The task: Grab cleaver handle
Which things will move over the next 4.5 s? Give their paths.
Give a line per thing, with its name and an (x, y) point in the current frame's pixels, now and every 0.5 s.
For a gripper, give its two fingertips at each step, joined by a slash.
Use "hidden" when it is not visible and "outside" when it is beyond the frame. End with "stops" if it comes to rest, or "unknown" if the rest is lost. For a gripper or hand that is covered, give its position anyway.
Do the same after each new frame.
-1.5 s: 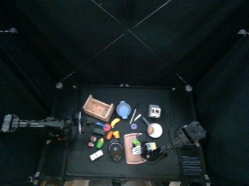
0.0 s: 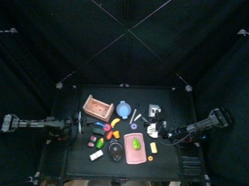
robot's right gripper: (142, 123)/(150, 120) (146, 114)/(153, 113) (148, 113)/(156, 112) (147, 112)/(155, 111) (147, 112)/(155, 111) (149, 111)/(156, 111) (150, 111)/(154, 111) (149, 110)/(152, 110) stops

